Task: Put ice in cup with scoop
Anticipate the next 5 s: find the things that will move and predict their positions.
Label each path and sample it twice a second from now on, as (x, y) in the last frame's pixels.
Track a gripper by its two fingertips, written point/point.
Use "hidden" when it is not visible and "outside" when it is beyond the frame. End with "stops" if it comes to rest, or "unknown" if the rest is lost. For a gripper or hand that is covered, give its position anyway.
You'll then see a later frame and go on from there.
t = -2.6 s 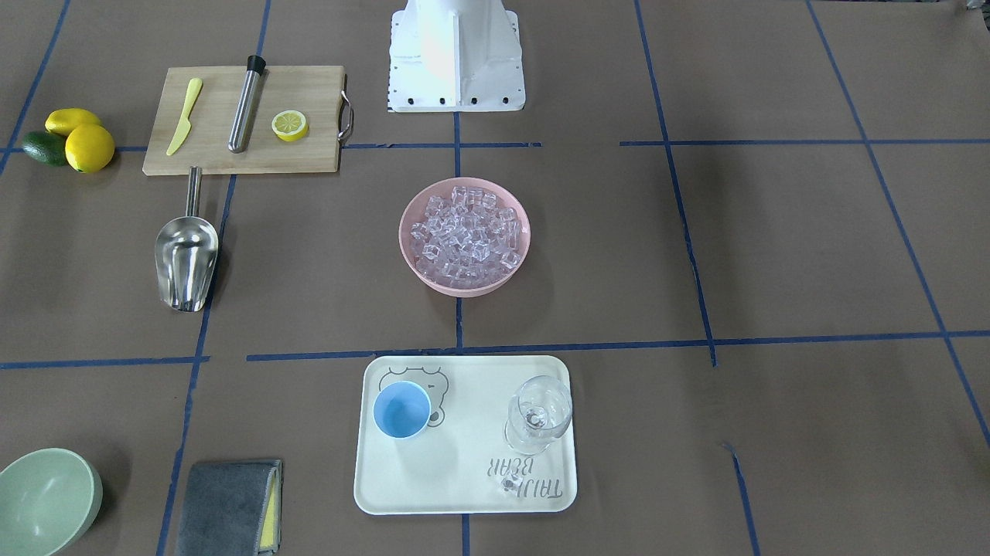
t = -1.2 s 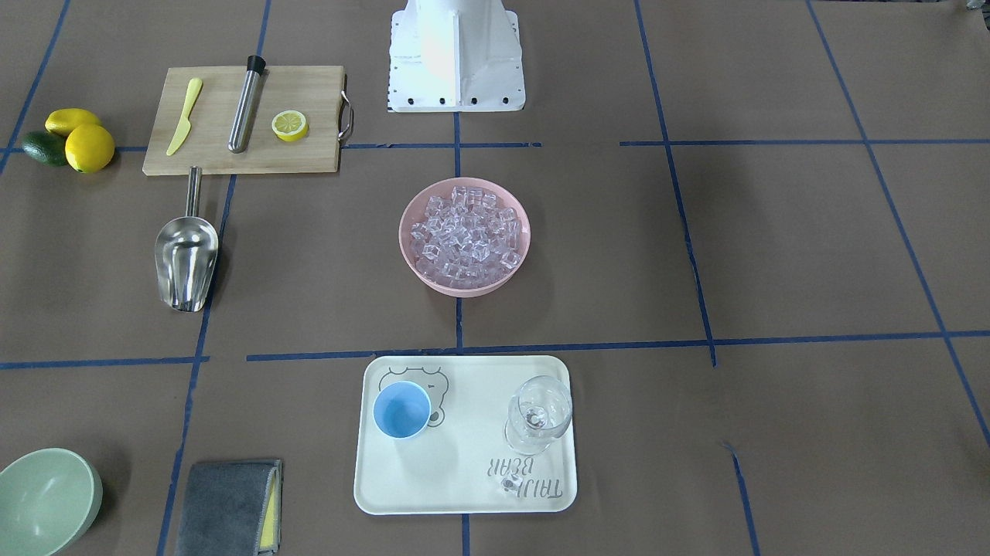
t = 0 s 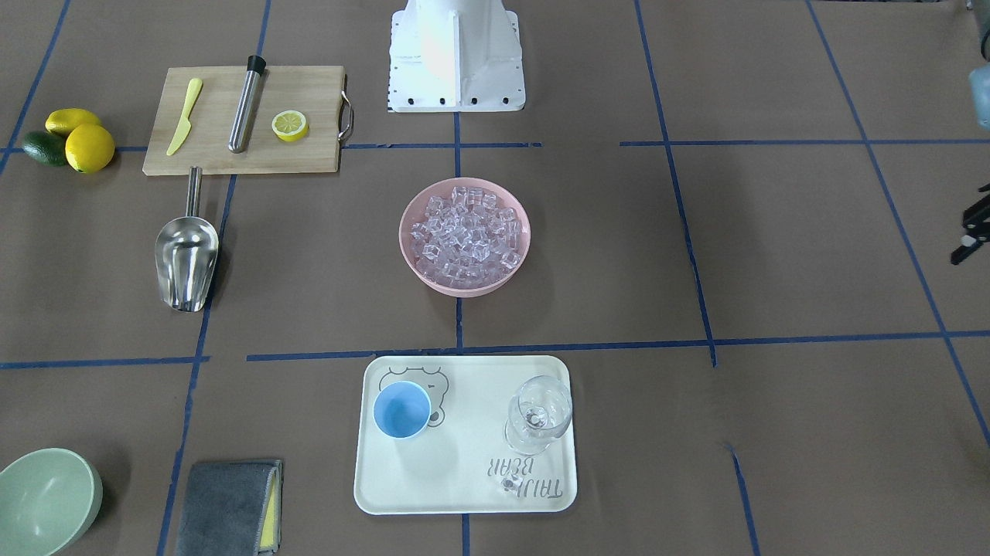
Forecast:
robot's left gripper: outside/(955, 263) (827, 307)/(781, 256) (703, 285)/(680, 235) (604, 277)/(594, 229) (559, 280)/(553, 234) (539, 275)/(534, 230) (525, 271)/(520, 225) stops
robot's right gripper: outside outside outside outside outside outside outside (81, 205)/(21, 216) (150, 168)/(94, 174) (185, 169)/(131, 170) (215, 183)/(166, 185)

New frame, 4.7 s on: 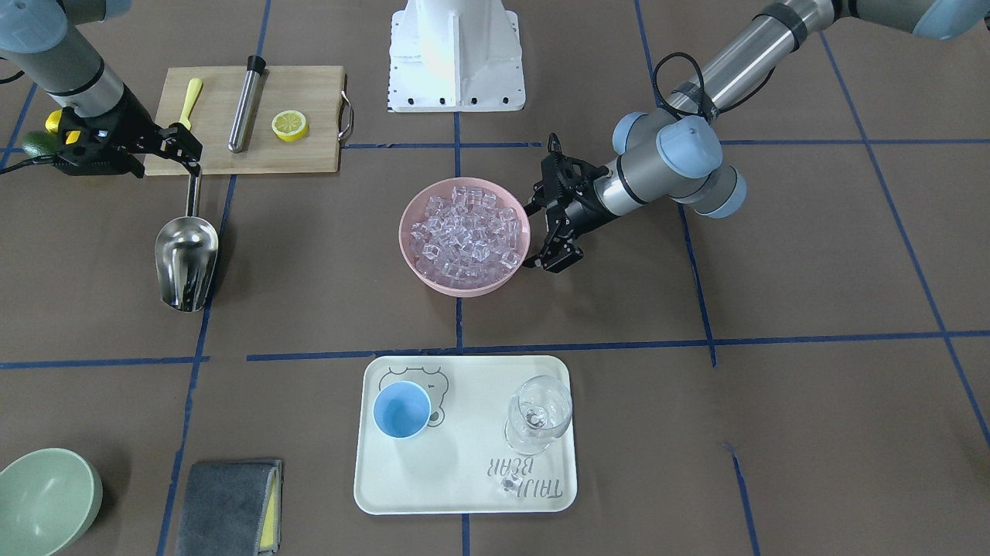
metal scoop: (187, 253) (187, 253) (187, 253) (190, 253) (195, 251) (214, 245) (263, 230) (312, 215) (343, 187) (362, 171) (381, 178)
robot's right gripper: (197, 173)/(145, 174) (220, 187)/(174, 189) (222, 187)/(183, 189) (209, 189)/(197, 190) (204, 188)/(192, 189) (195, 194)/(183, 199) (213, 192)/(201, 199) (269, 167)/(258, 174) (282, 118)/(270, 125) (295, 96)/(285, 104) (330, 107)/(320, 116)

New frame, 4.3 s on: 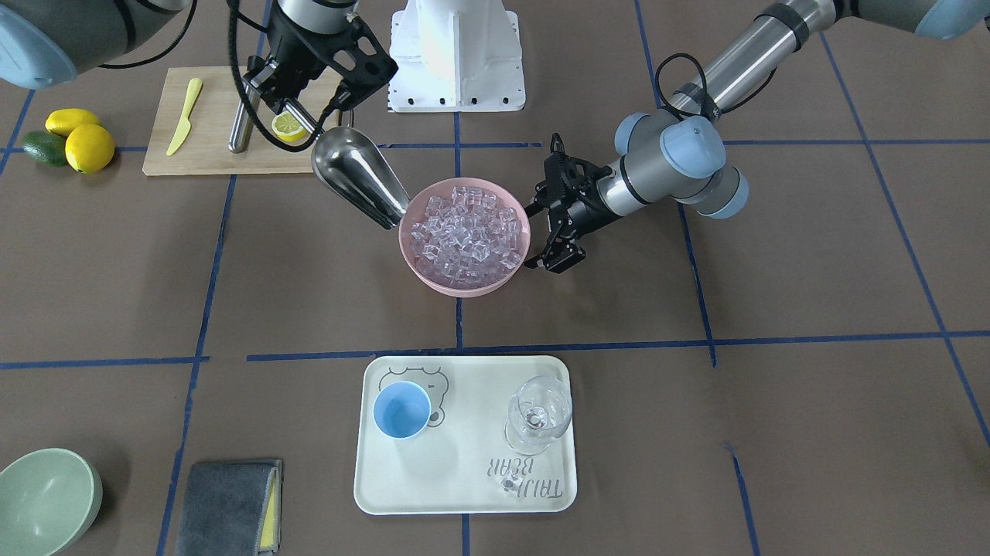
metal scoop: (353, 168) (372, 175) (391, 181) (405, 186) (412, 191) (420, 197) (430, 211) (441, 225) stops
robot's right gripper: (287, 101)/(276, 108) (315, 101)/(306, 110) (337, 109)/(329, 118) (345, 111)/(337, 120) (350, 113)/(342, 122) (362, 134)/(354, 142) (370, 158)/(363, 166) (378, 181)/(372, 190) (371, 186)/(365, 195) (367, 184)/(361, 193) (374, 189)/(367, 198)

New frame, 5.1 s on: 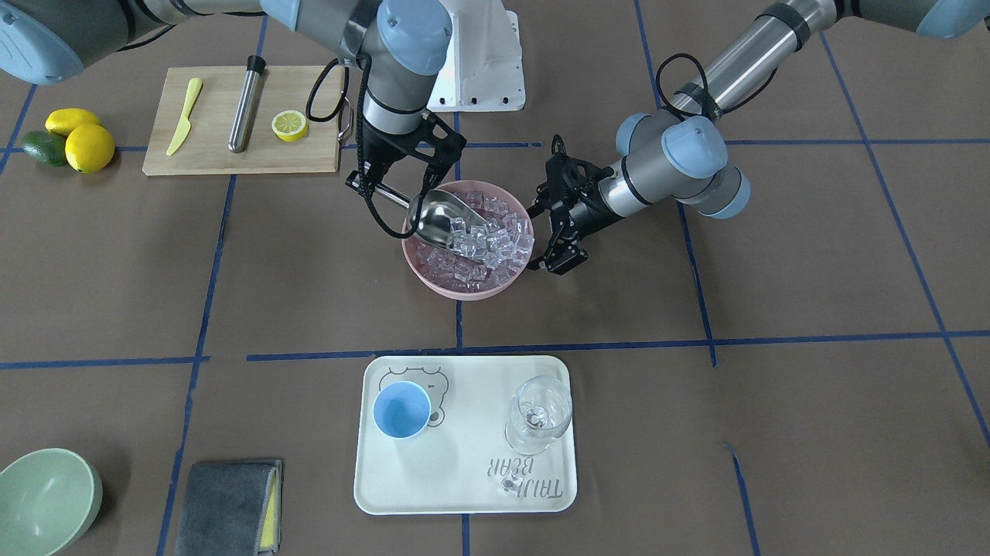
metal scoop: (441, 218) (434, 218) (426, 219) (414, 233) (389, 289) (371, 327) (368, 331) (366, 335) (362, 334) (357, 329) (353, 324)
robot's right gripper: (373, 187)/(366, 196) (367, 173)/(360, 182) (361, 168)/(352, 177) (352, 169)/(341, 177) (335, 204)/(321, 210) (338, 248)/(323, 253) (326, 257)/(311, 262) (323, 243)/(308, 248) (318, 240)/(304, 246) (300, 228)/(287, 236) (289, 235)/(275, 243)

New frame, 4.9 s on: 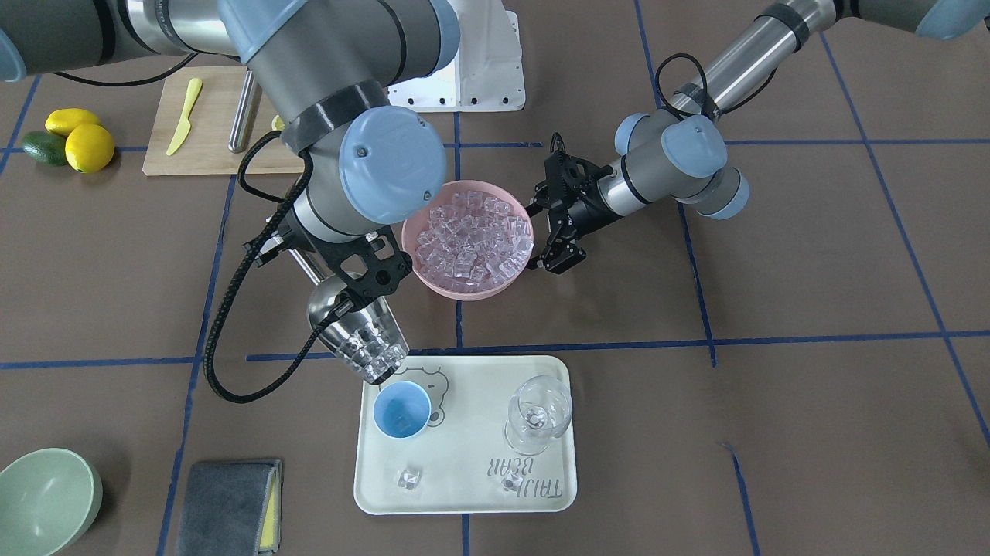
metal scoop: (353, 324) (351, 324) (349, 323) (342, 325) (334, 326) (302, 314) (221, 273) (139, 233) (140, 234) (156, 243) (167, 247)
robot's right gripper: (289, 233)/(276, 242) (285, 234)/(271, 243) (282, 232)/(268, 241) (282, 231)/(268, 241) (281, 228)/(265, 237) (250, 214)/(233, 223) (188, 166)/(170, 170) (156, 135)/(139, 135) (170, 146)/(155, 146) (186, 169)/(173, 169) (192, 181)/(180, 181)

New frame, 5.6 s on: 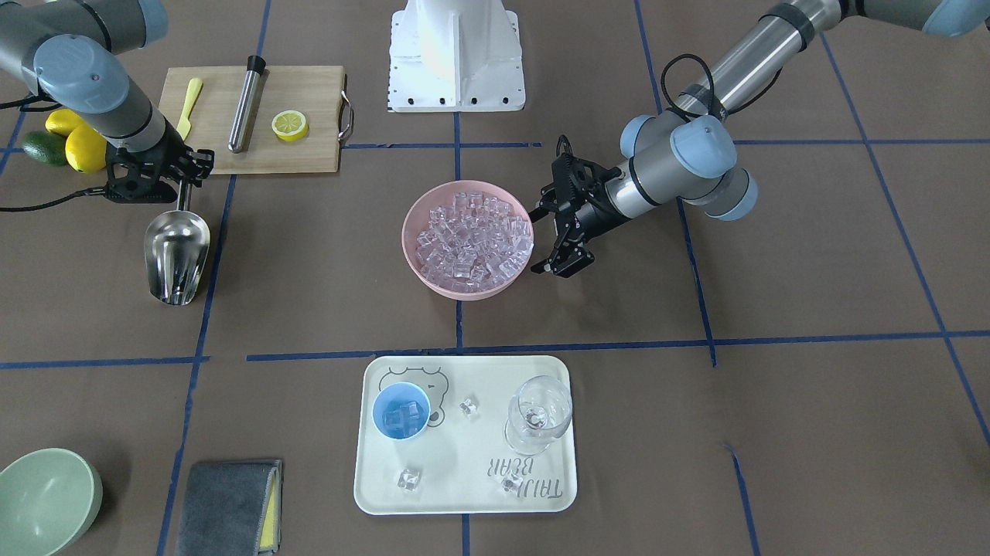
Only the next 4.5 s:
robot's left gripper: (533, 276)/(526, 229) (534, 276)/(527, 229) (534, 276)/(527, 230) (536, 277)/(529, 231) (556, 283)/(546, 236) (618, 307)/(600, 260) (748, 340)/(714, 290) (938, 350)/(876, 310) outside outside
robot's right gripper: (199, 182)/(187, 182) (213, 183)/(183, 184) (224, 194)/(169, 195) (150, 227)/(85, 232) outside outside outside stops

